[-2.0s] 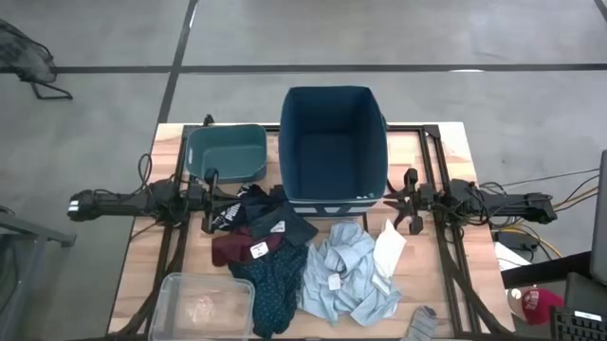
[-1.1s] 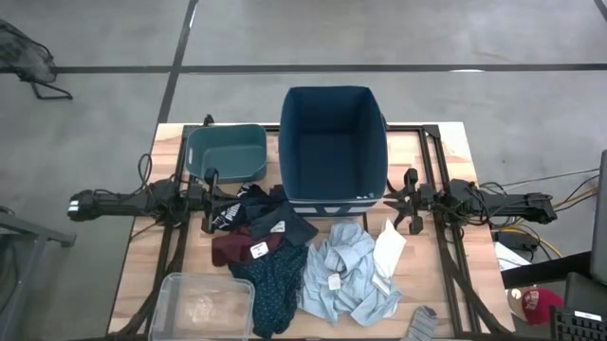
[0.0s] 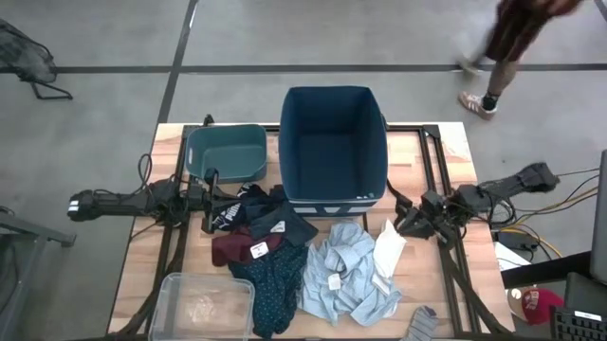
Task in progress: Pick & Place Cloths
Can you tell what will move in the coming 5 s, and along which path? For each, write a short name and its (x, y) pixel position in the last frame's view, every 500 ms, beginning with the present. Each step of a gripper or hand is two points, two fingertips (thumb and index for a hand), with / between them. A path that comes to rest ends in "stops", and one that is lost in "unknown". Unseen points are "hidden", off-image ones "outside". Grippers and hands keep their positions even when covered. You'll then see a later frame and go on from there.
gray striped sock: (421, 325) (421, 325) hidden hidden hidden hidden (406, 307) (394, 298) (386, 298) (379, 298) (374, 298)
left gripper: (241, 198)/(241, 201) (241, 198)/(241, 201) (241, 198)/(241, 201) (241, 198)/(241, 201) (241, 198)/(241, 201) (241, 198)/(241, 201) (241, 198)/(241, 201) (241, 198)/(241, 201) (233, 201)/(233, 204) (226, 203)/(224, 207) (247, 220)/(245, 224)
right gripper: (397, 233)/(395, 228) (399, 284)/(392, 278) (405, 318)/(399, 304) (415, 339)/(411, 319) (416, 335)/(413, 321) (412, 328)/(412, 324) (400, 320)/(400, 316) (393, 308)/(393, 304) (388, 305)/(388, 301) (383, 302)/(383, 299) (378, 300)/(378, 296)

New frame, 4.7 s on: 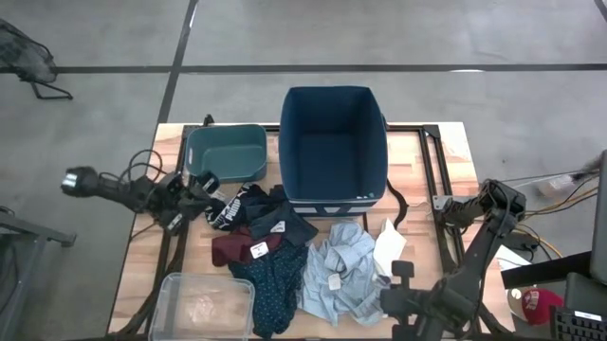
gray striped sock: (377, 298) (372, 297) (366, 293) (355, 278) (344, 260) (339, 256) (319, 246) (289, 232) (260, 202) (241, 158) (237, 148)
left gripper: (223, 205)/(221, 208) (263, 231)/(261, 234) (299, 248)/(297, 257) (322, 253)/(318, 269) (327, 254)/(324, 271) (328, 253)/(326, 267) (310, 248)/(309, 258) (278, 239)/(279, 245) (252, 211)/(253, 214) (236, 164)/(239, 167) (234, 143)/(238, 153)
right gripper: (381, 301)/(381, 297) (376, 299)/(376, 296) (370, 297)/(370, 293) (358, 284)/(359, 280) (345, 267)/(346, 263) (336, 265)/(337, 261) (337, 273)/(339, 267) (345, 288)/(348, 278) (348, 299)/(351, 285) stops
human hand: outside outside (485, 13)/(483, 23) (383, 20)/(382, 29) (325, 54)/(328, 62) (209, 77)/(216, 84) outside outside outside outside (32, 146)/(46, 150)

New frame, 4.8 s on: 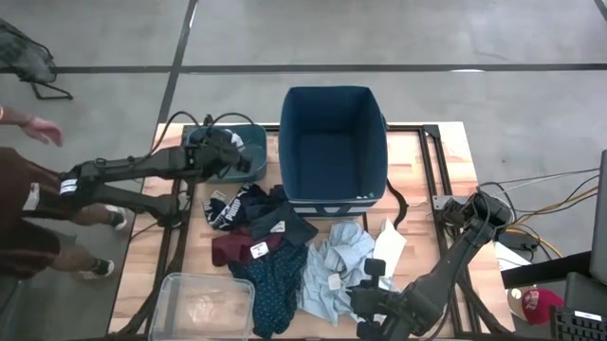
gray striped sock: (234, 143) (240, 154) (243, 158) stops
white sock: (388, 250) (388, 250) (388, 250) (388, 250) (388, 250) (388, 250) (382, 259) (362, 264) (345, 248) (330, 245) (317, 247)
left gripper: (232, 145)/(234, 149) (235, 140)/(243, 158) (248, 149)/(254, 168) (267, 179)/(268, 198) (289, 213)/(289, 234) (307, 239)/(308, 259) (312, 243)/(312, 264) (312, 247)/(311, 268) (312, 246)/(312, 267) (311, 242)/(313, 262) (309, 239)/(312, 257)
right gripper: (346, 302)/(348, 287) (345, 302)/(347, 286) (349, 306)/(351, 288) (360, 299)/(365, 280) (370, 288)/(378, 270) (373, 279)/(376, 273) (371, 282)/(373, 278) (367, 279)/(368, 276) (352, 254)/(354, 250) (337, 253)/(338, 249) (324, 260)/(326, 253)
human hand: (47, 143)/(61, 146) (9, 152)/(25, 156) (25, 158)/(40, 164) (28, 161)/(43, 167) (28, 163)/(43, 169) (31, 163)/(45, 169) (38, 150)/(51, 156) outside outside outside outside

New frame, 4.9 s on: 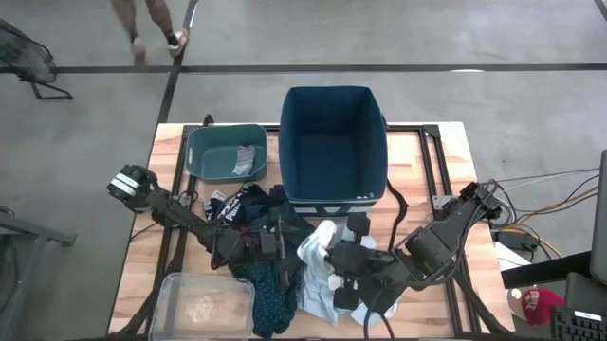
white sock: (317, 246) (317, 250) (298, 226) (253, 157) (252, 147) (250, 136) (250, 146) (250, 156) (242, 163) (234, 164) (232, 164)
left gripper: (309, 238)/(313, 259) (306, 246)/(307, 250) (284, 227)/(285, 231) (241, 170)/(244, 173) (241, 158)/(244, 161) (242, 146)/(245, 149) (244, 152)/(246, 155) (247, 158)/(248, 162) (245, 156)/(242, 172) (261, 167)/(255, 188) (276, 186)/(274, 207)
right gripper: (324, 258)/(325, 254) (324, 271)/(327, 252) (352, 276)/(359, 255) (359, 277)/(368, 255) (358, 278)/(367, 258) (357, 280)/(365, 260) (357, 283)/(366, 263) (358, 286)/(366, 265) (358, 286)/(366, 265) (355, 294)/(360, 271) (349, 288)/(356, 268)

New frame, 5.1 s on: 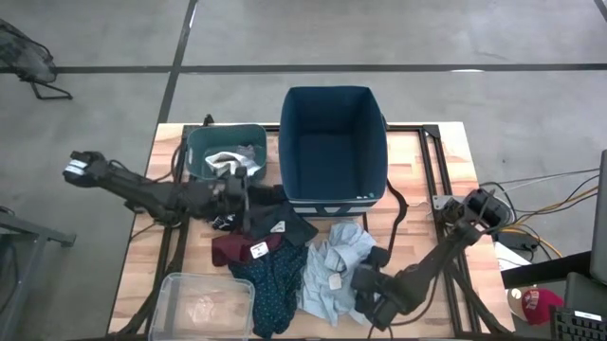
light blue shirt: (346, 277) (341, 276) (337, 275) (333, 274) (336, 268) (339, 263) (351, 229) (364, 194) (363, 167) (341, 150) (332, 138)
left gripper: (279, 190)/(278, 211) (287, 207)/(284, 227) (296, 223)/(290, 243) (303, 236)/(295, 256) (303, 239)/(294, 259) stops
right gripper: (348, 286)/(356, 266) (345, 284)/(351, 270) (342, 282)/(345, 274) (341, 279)/(342, 275) (345, 271)/(347, 267) (350, 262)/(352, 259) (372, 216)/(374, 212) (394, 170)/(396, 166) (395, 137)/(398, 133) (366, 125)/(368, 121) (344, 119)/(347, 114)

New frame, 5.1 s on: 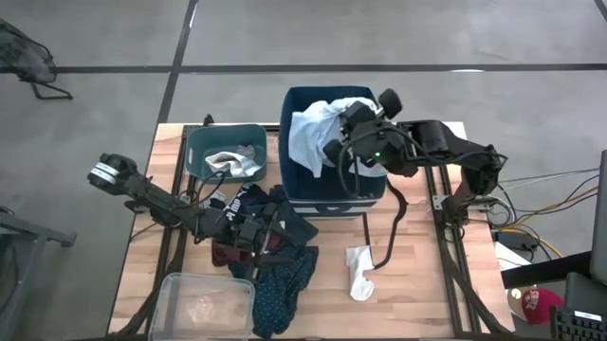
light blue shirt: (332, 135) (331, 173) stops
dark teal dotted shirt: (273, 285) (273, 285) (273, 285) (273, 285) (273, 285) (274, 285) (276, 284) (282, 280) (295, 277) (312, 248) (331, 203)
maroon garment: (244, 247) (244, 247) (244, 247) (244, 247) (244, 247) (244, 247) (244, 247) (248, 247) (252, 252) (253, 255) (254, 257)
left gripper: (303, 242)/(294, 261) (303, 244)/(294, 264) (289, 258)/(275, 278) (287, 251)/(280, 273) (286, 244)/(283, 267) stops
right gripper: (340, 118)/(343, 114) (331, 135)/(342, 117) (323, 205)/(331, 185) (312, 263)/(317, 243) (294, 298)/(294, 277) (281, 301)/(280, 286) (275, 294)/(275, 289) (282, 293)/(282, 289) (299, 294)/(300, 290) (326, 261)/(328, 257) (358, 204)/(361, 201)

